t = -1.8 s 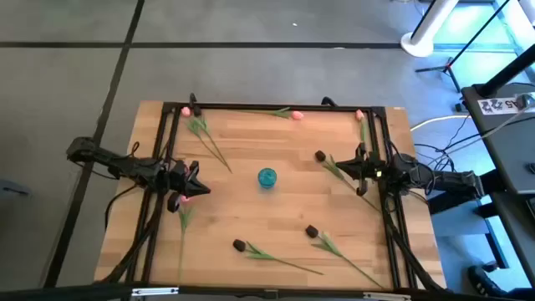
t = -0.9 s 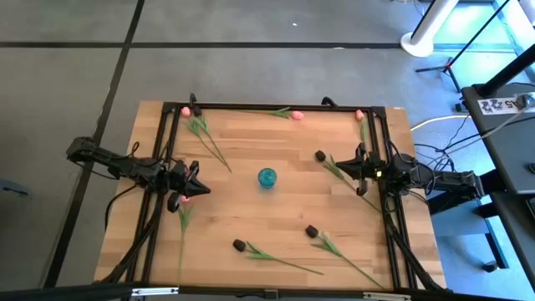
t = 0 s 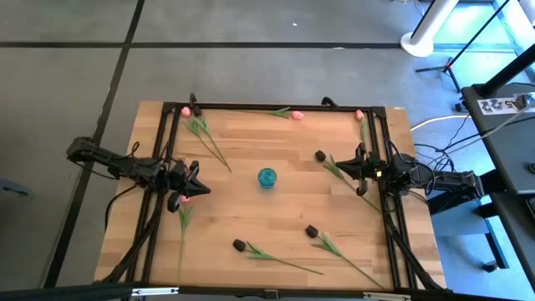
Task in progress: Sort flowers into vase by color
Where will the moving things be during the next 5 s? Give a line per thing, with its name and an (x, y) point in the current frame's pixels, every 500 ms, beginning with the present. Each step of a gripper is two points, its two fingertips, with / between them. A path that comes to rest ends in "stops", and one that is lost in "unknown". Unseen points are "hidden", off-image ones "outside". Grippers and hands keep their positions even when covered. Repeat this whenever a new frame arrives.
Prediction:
black tulip: (343, 177) (343, 177) (343, 177) (343, 178) (340, 177) (308, 162) (283, 148) (276, 149) (277, 158) (283, 165) (286, 165)
robot's left gripper: (210, 192)/(210, 192) (210, 192)/(210, 192) (210, 192)/(210, 192) (210, 192)/(210, 192) (210, 192)/(210, 192) (210, 192)/(210, 192) (210, 189)/(210, 189) (209, 189)/(209, 189) (196, 188)/(196, 188) (220, 197)/(220, 197) (222, 209)/(222, 209)
robot's right gripper: (335, 166)/(335, 165) (334, 166)/(334, 166) (329, 169)/(331, 166) (326, 173)/(333, 166) (328, 169)/(330, 167) (298, 154)/(298, 154) (282, 142)/(282, 142) (274, 143)/(274, 143) (266, 157)/(270, 149) (285, 172)/(293, 158) (300, 191)/(305, 177)

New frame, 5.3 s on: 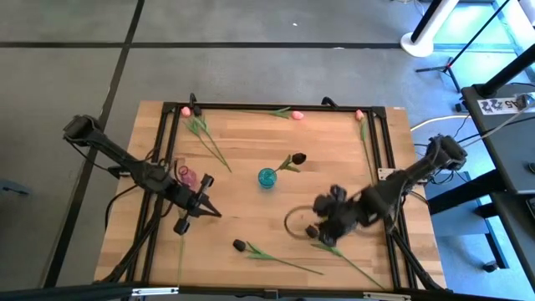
black tulip: (338, 253) (338, 253) (326, 238) (299, 206) (262, 162) (253, 156) (254, 159) (256, 161) (258, 167) (257, 172) (254, 172)
robot's left gripper: (220, 218)/(220, 218) (230, 215)/(230, 215) (230, 215)/(230, 215) (230, 208)/(228, 213) (232, 211)/(229, 219) (232, 219)/(229, 225) (232, 219)/(229, 225) (228, 225)/(225, 231) (229, 225)/(226, 231) (223, 221)/(221, 227) (223, 217)/(221, 223)
robot's right gripper: (315, 226)/(319, 211) (319, 245)/(326, 234) (315, 229)/(315, 229) (262, 197)/(263, 197) (244, 147)/(244, 147) (243, 144)/(244, 144) (245, 149)/(245, 148) (249, 155)/(253, 151) (256, 160)/(266, 147) (264, 166)/(273, 152) (262, 201)/(266, 180)

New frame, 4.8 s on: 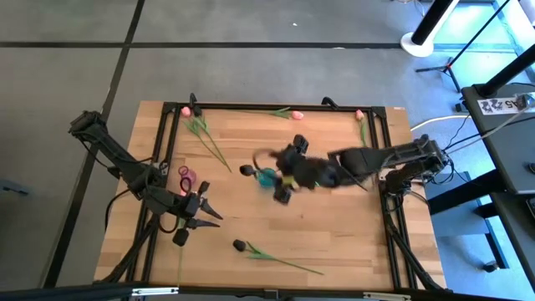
black tulip: (270, 257) (270, 257) (270, 257) (270, 258) (266, 254) (254, 230) (269, 181) (263, 164) (258, 166) (259, 167) (265, 172)
robot's left gripper: (221, 220)/(219, 226) (227, 213)/(225, 219) (230, 206)/(229, 212) (230, 206)/(229, 212) (231, 208)/(230, 214) (228, 212)/(226, 218) (228, 210)/(227, 216) (228, 209)/(227, 215) (229, 208)/(228, 214) (229, 205)/(228, 211) (226, 171)/(227, 176)
robot's right gripper: (262, 175)/(269, 158) (265, 239)/(267, 219) (257, 254)/(258, 238) (254, 255)/(254, 246) (250, 245)/(250, 244) (247, 223)/(247, 223) (264, 180)/(264, 180) (259, 159)/(259, 159) (253, 161)/(253, 161) (252, 164)/(255, 160) (259, 174)/(268, 162)

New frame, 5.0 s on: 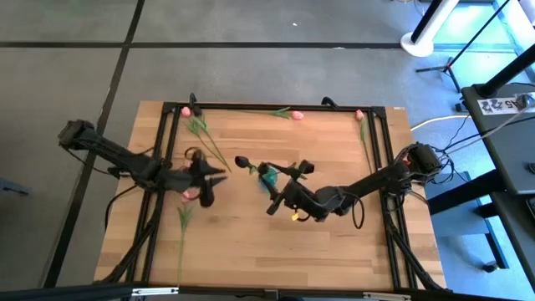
black tulip: (209, 136) (209, 136) (209, 136) (209, 136) (209, 136) (208, 133) (214, 127) (213, 148) (212, 203) (239, 237) (262, 236)
robot's left gripper: (226, 171)/(227, 176) (205, 133)/(210, 136) (200, 122)/(205, 123) (197, 121)/(201, 120) (199, 121)/(203, 120) (203, 128)/(207, 127) (216, 115)/(217, 115) (214, 135)/(214, 135) (223, 195)/(223, 195) (244, 241)/(244, 241) (260, 234)/(260, 234)
robot's right gripper: (259, 174)/(268, 162) (258, 173)/(275, 154) (255, 183)/(271, 162) (260, 194)/(276, 172) (260, 194)/(275, 172) (259, 195)/(275, 173) (269, 220)/(282, 195) (276, 238)/(288, 211) (267, 250)/(272, 221) (255, 242)/(258, 222) (254, 234)/(256, 223)

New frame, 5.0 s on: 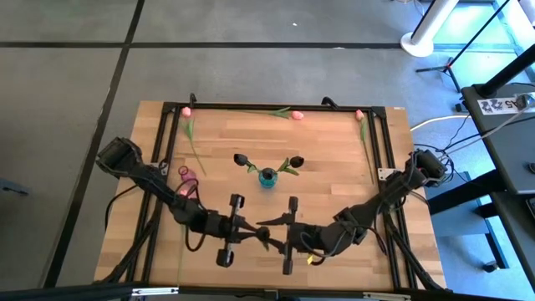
black tulip: (267, 174) (267, 174) (267, 174) (264, 172) (261, 171) (261, 169) (256, 165) stops
black tulip: (262, 236) (267, 220) (271, 187) (270, 181) (271, 177) (269, 175) (267, 173) (262, 174) (257, 176) stops
robot's left gripper: (260, 234)/(260, 234) (254, 209)/(255, 218) (227, 198)/(229, 208) (228, 201)/(229, 211) (228, 201)/(229, 211) (227, 206)/(227, 216) (221, 199)/(221, 209) (223, 172)/(225, 180) (208, 135)/(213, 138) (188, 126)/(197, 127) (188, 131)/(196, 131)
robot's right gripper: (254, 234)/(256, 223) (257, 215)/(257, 215) (265, 180)/(265, 179) (263, 170)/(263, 170) (267, 169)/(268, 168) (268, 173)/(268, 172) (260, 170)/(261, 169) (262, 180)/(269, 165) (267, 180)/(277, 159) (276, 181)/(285, 161) (287, 194)/(296, 174)

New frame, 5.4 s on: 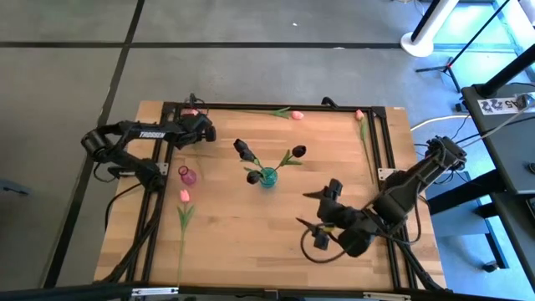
pink tulip: (193, 135) (194, 136) (195, 136) (191, 134) (190, 132) (189, 132) (190, 132) (189, 131) (182, 132) (176, 150) (198, 189)
robot's left gripper: (197, 135)/(198, 135) (219, 126)/(219, 126) (200, 140)/(200, 140) (193, 137)/(194, 137) (190, 130)/(190, 130) (191, 134)/(191, 134) (190, 133)/(190, 134) (194, 137)/(195, 137) (177, 122)/(177, 123) (186, 159)/(186, 159) (204, 196)/(204, 196)
robot's right gripper: (296, 217)/(303, 194) (297, 227)/(303, 204) (297, 225)/(303, 202) (296, 222)/(303, 199) (296, 224)/(303, 201) (297, 225)/(303, 201) (299, 223)/(304, 200) (299, 229)/(303, 206) (278, 224)/(281, 200) (264, 240)/(264, 216) (249, 218)/(256, 195)

